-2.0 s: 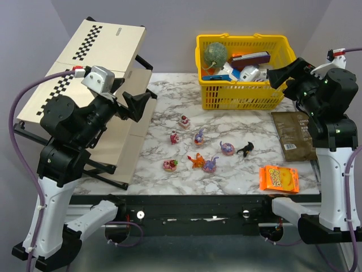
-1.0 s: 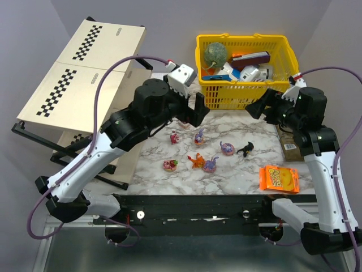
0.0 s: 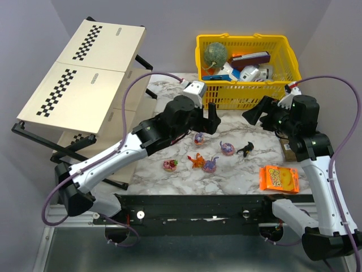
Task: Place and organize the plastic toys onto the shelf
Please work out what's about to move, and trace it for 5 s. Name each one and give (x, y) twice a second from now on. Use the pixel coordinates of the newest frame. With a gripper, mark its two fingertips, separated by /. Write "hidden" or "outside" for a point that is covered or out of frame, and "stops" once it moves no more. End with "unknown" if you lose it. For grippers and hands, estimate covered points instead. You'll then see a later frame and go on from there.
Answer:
purple bunny toy in orange cup: (199, 138) (199, 138) hidden hidden hidden (192, 91) hidden hidden hidden (100, 86) (103, 86)
robot's left gripper: (201, 115)/(221, 120) (196, 127)/(211, 131) (199, 135)/(208, 138) (199, 134)/(205, 136) (200, 131)/(200, 131) (195, 93)/(195, 93) (150, 62)/(150, 62) (85, 66)/(85, 66) (95, 77)/(95, 77) (90, 78)/(90, 78) (95, 76)/(95, 76)
robot's right gripper: (244, 112)/(260, 118) (246, 114)/(263, 120) (247, 116)/(264, 122) (248, 117)/(265, 123) (248, 116)/(266, 122) (245, 112)/(262, 118) (239, 104)/(254, 109) (237, 101)/(252, 106) (235, 102)/(250, 106) (233, 103)/(248, 107) (177, 101)/(188, 82)

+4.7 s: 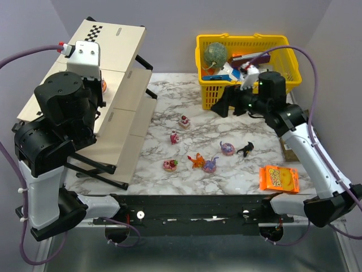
purple bunny toy in orange cup: (100, 86) (105, 86) (111, 87) (120, 88) (122, 88) (119, 85) (118, 81) (120, 83) (120, 83) (121, 82) (121, 76)
robot's left gripper: (92, 78)/(92, 78) (99, 76)/(99, 76) (104, 81)/(104, 81) (114, 81)/(114, 81) (110, 82)/(110, 82) (108, 78)/(108, 78) (103, 84)/(130, 90) (107, 68)/(127, 71) (115, 71)/(128, 72) (117, 76)/(129, 78) (118, 70)/(129, 71)
robot's right gripper: (212, 107)/(228, 103) (151, 94)/(159, 69) (119, 92)/(125, 64) (112, 102)/(117, 72) (111, 104)/(117, 75) (113, 99)/(115, 88) (112, 99)/(115, 87) (113, 103)/(116, 91) (114, 103)/(116, 92) (115, 103)/(117, 92) (116, 109)/(121, 85)

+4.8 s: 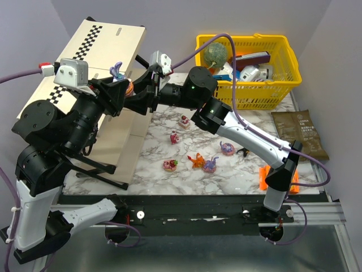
purple bunny toy in orange cup: (122, 82) (119, 68) (116, 54) (114, 41) (115, 34) (117, 31) (120, 33) (121, 31) stops
robot's left gripper: (119, 76)/(128, 78) (123, 59)/(133, 60) (101, 39)/(111, 39) (108, 33)/(116, 34) (108, 25)/(117, 27) (111, 24)/(119, 25) (116, 25)/(124, 28) (118, 24)/(125, 26) (118, 23)/(126, 25) (117, 23)/(129, 26) (113, 22)/(134, 28)
robot's right gripper: (115, 104)/(117, 92) (131, 109)/(141, 84) (168, 124)/(182, 102) (176, 129)/(191, 109) (177, 131)/(192, 112) (177, 132)/(192, 113) (177, 131)/(192, 113) stops

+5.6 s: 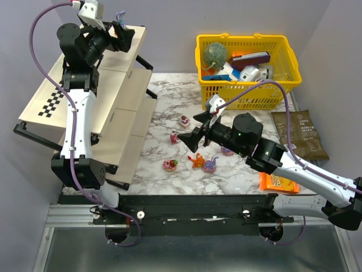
purple bunny toy on pink base: (210, 165) (210, 165) (210, 165) (210, 165) (210, 165) (210, 165) (210, 161) (215, 140) (221, 123) stops
robot's left gripper: (111, 23)/(133, 29) (100, 17)/(126, 23) (91, 32)/(119, 39) (151, 65)/(171, 80) (185, 92)/(206, 106) (187, 97)/(209, 108) (187, 101)/(208, 112) (189, 111)/(210, 122) (203, 117)/(221, 133) (218, 119)/(232, 138) (222, 115)/(235, 132)
robot's right gripper: (177, 134)/(192, 117) (178, 134)/(194, 117) (185, 125)/(204, 114) (203, 125)/(221, 125) (207, 156)/(220, 156) (210, 161)/(215, 161) (213, 160)/(213, 160) (221, 137)/(221, 137) (229, 121)/(229, 121) stops

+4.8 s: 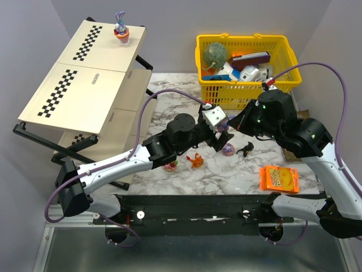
purple bunny toy on pink base: (222, 124) hidden hidden hidden hidden (167, 78) (128, 67) (118, 64) (110, 63) (105, 68) (107, 63)
robot's left gripper: (220, 117)/(234, 135) (223, 117)/(235, 131) (225, 115)/(233, 123) (225, 114)/(233, 123) (207, 101)/(216, 109) (167, 74)/(179, 80) (122, 64)/(137, 68) (103, 42)/(118, 44) (107, 58)/(119, 60) (99, 60)/(110, 62) (104, 56)/(112, 58)
robot's right gripper: (230, 121)/(230, 121) (230, 120)/(230, 120) (230, 119)/(230, 119) (227, 114)/(233, 117) (234, 107)/(246, 114) (230, 106)/(243, 114) (221, 107)/(235, 114) (216, 109)/(230, 114) (213, 109)/(227, 114) (210, 110)/(224, 114) (208, 109)/(222, 114)

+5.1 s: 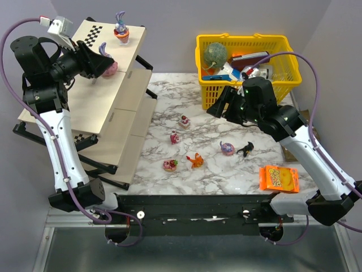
robot's left gripper: (104, 56)/(112, 58) (104, 58)/(112, 60) (104, 55)/(112, 57) (104, 54)/(112, 56) (106, 55)/(113, 57) (105, 56)/(115, 59) (101, 54)/(117, 57) (90, 44)/(112, 50) (110, 56)/(132, 79) (148, 84)/(160, 105) (171, 92)/(187, 107)
robot's right gripper: (208, 109)/(222, 114) (208, 109)/(222, 114) (208, 110)/(222, 115) (209, 112)/(222, 117) (208, 112)/(222, 117) (210, 113)/(223, 118) (210, 116)/(223, 121) (212, 115)/(225, 120) (212, 115)/(226, 120) (212, 130)/(228, 134) (218, 143)/(227, 142)

